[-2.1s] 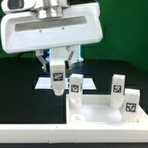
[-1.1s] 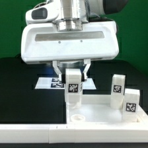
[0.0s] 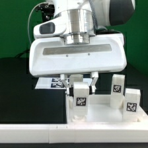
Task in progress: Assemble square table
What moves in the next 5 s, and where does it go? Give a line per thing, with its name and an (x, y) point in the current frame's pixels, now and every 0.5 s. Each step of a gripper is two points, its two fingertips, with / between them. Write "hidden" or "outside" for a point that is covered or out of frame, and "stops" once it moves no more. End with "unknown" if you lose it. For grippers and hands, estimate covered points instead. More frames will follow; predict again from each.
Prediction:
white table leg with marker tags: (81, 101) (79, 102) (77, 103) (77, 103) (77, 103) (77, 103) (77, 104) (80, 103) stops
gripper: (73, 96)/(86, 95) (71, 98)/(84, 97) (64, 98)/(90, 97) (66, 101)/(97, 97) (64, 100)/(95, 94) (71, 98)/(87, 95) (71, 98)/(83, 99) (81, 97)/(86, 100) (69, 96)/(91, 101) (61, 99)/(92, 97) (64, 99)/(90, 98)

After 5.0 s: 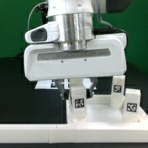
gripper: (64, 99)/(90, 98) (71, 98)/(83, 99) (77, 97)/(81, 101) (76, 97)/(86, 102) (71, 98)/(97, 101) (70, 99)/(96, 99) (75, 99)/(88, 100) (83, 97)/(88, 101) (74, 97)/(94, 103) (68, 99)/(96, 101) (72, 100)/(91, 100)

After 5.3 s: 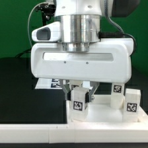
gripper: (72, 100)/(86, 102) (75, 99)/(79, 103) (75, 99)/(81, 103) (68, 98)/(95, 102) (69, 100)/(95, 100) (72, 100)/(85, 102) (71, 99)/(78, 102) (76, 97)/(75, 102) (78, 97)/(78, 103) (73, 98)/(93, 104) (67, 100)/(97, 101)

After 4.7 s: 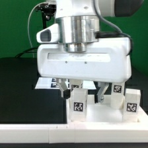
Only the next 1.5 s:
gripper: (69, 98)/(95, 102) (71, 100)/(92, 101) (77, 99)/(85, 102) (83, 99)/(83, 103)

